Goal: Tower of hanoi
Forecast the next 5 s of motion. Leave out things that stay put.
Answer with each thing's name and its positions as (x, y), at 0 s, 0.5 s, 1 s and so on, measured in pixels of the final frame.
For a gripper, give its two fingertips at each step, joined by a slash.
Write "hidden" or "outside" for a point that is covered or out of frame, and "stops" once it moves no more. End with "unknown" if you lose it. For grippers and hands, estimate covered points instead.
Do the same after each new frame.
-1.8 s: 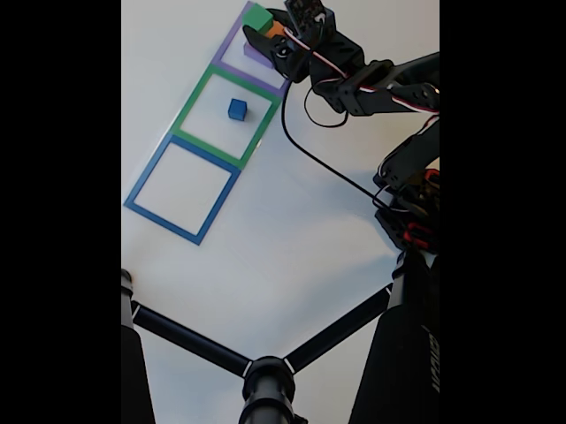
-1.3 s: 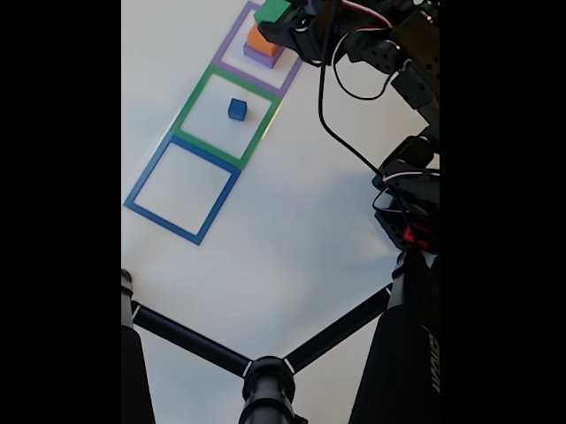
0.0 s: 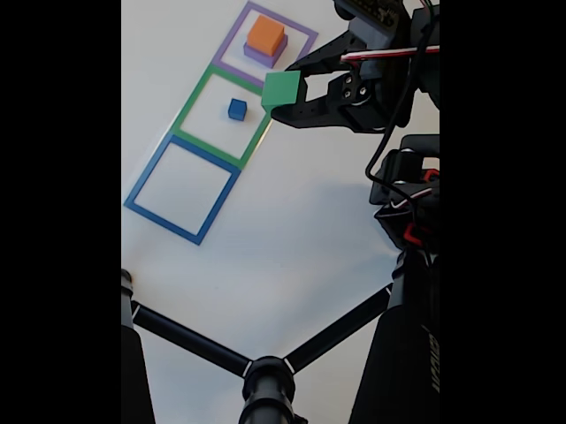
green cube: (284, 93) (215, 129) (189, 158) (193, 174) (192, 182) stops
black robot gripper: (272, 113)/(288, 70) (206, 146)/(215, 110) (183, 173)/(189, 141) (187, 187)/(193, 158) (186, 197)/(190, 167) (186, 202)/(189, 164) (196, 176)/(203, 138) (247, 112)/(252, 91) (296, 69)/(302, 56) (295, 75)/(305, 54) (239, 110)/(264, 69)

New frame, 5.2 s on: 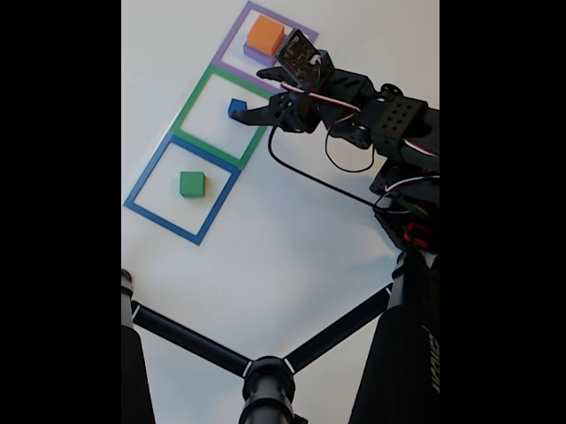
small blue cube: (237, 110) (237, 110) (237, 110) (237, 110) (238, 108) (240, 112) (250, 86) (272, 76) (295, 92) (264, 116) (207, 147)
black robot gripper: (231, 115)/(256, 74) (226, 122)/(250, 82) (222, 127)/(245, 87) (218, 128)/(239, 93) (225, 117)/(236, 96) (229, 118)/(240, 101) (238, 95)/(250, 73) (257, 89)/(269, 62) (278, 108)/(288, 77) (250, 131)/(256, 101) (196, 160)/(200, 134)

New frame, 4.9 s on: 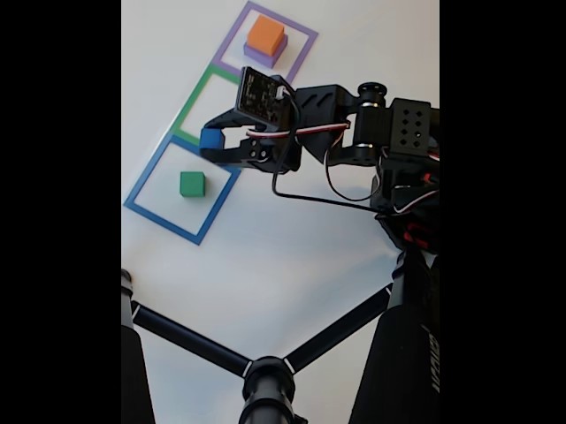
small blue cube: (212, 140) (196, 164) (196, 172) (191, 175) (189, 177) stops
black robot gripper: (201, 153)/(204, 126) (186, 176)/(190, 152) (188, 182)/(192, 160) (182, 186)/(184, 164) (178, 193)/(181, 165) (172, 189)/(177, 151) (197, 127)/(204, 100) (274, 45)/(281, 34) (325, 10)/(333, 3) (314, 14)/(335, 0) (266, 41)/(313, 4)

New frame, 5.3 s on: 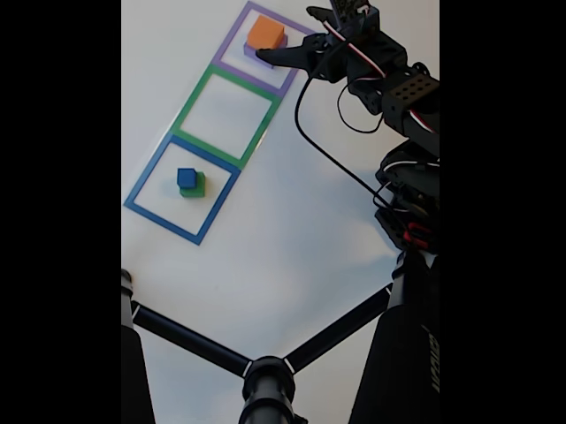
orange cube: (266, 35) (266, 35) (266, 35) (265, 36) (264, 35) (261, 34) (269, 21) (303, 44) (288, 64) (243, 93) (238, 100)
black robot gripper: (256, 53)/(307, 10) (252, 58)/(300, 16) (244, 54)/(291, 11) (234, 61)/(276, 20) (246, 44)/(274, 23) (244, 43)/(273, 21) (252, 36)/(285, 5) (286, 65)/(318, 20) (272, 85)/(299, 40) (230, 110)/(250, 75) (225, 116)/(244, 83)

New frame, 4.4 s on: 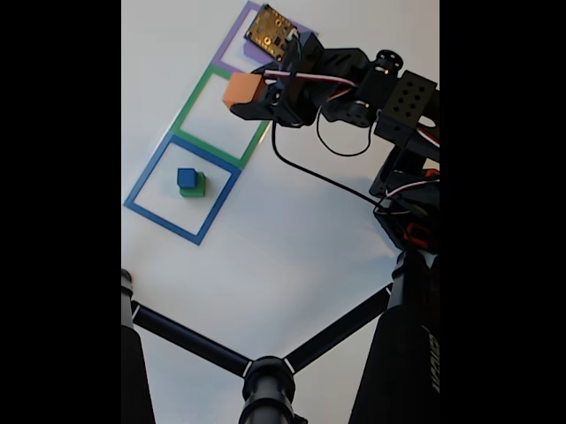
orange cube: (244, 92) (239, 99) (234, 106) (231, 111) stops
black robot gripper: (231, 109)/(251, 73) (226, 114)/(245, 81) (221, 120)/(240, 90) (223, 119)/(239, 92) (235, 107)/(247, 86) (246, 96)/(254, 80) (282, 97)/(285, 83) (311, 112)/(313, 98) (288, 138)/(291, 112) (234, 168)/(239, 124) (190, 195)/(197, 138)

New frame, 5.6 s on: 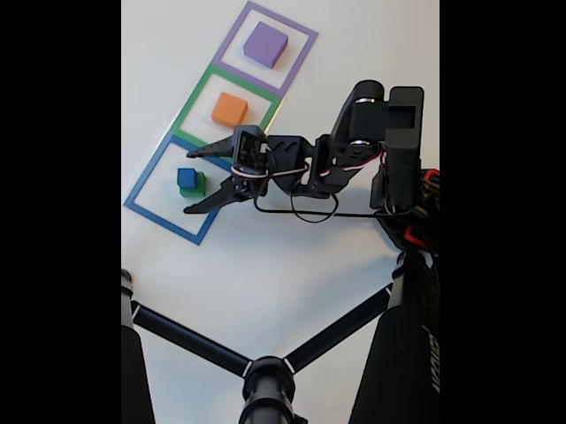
small blue cube: (187, 178) (187, 178) (187, 178) (191, 175) (215, 132) (252, 63) (275, 22) hidden hidden (273, 19) (262, 36)
black robot gripper: (184, 211)/(187, 155) (179, 214)/(181, 163) (177, 193)/(181, 163) (181, 186)/(184, 162) (204, 142)/(210, 120) (238, 75)/(251, 50) (277, 21)/(295, 5) (297, 0)/(315, 0) (276, 4)/(294, 0) (261, 21)/(279, 8) (251, 39)/(266, 25)

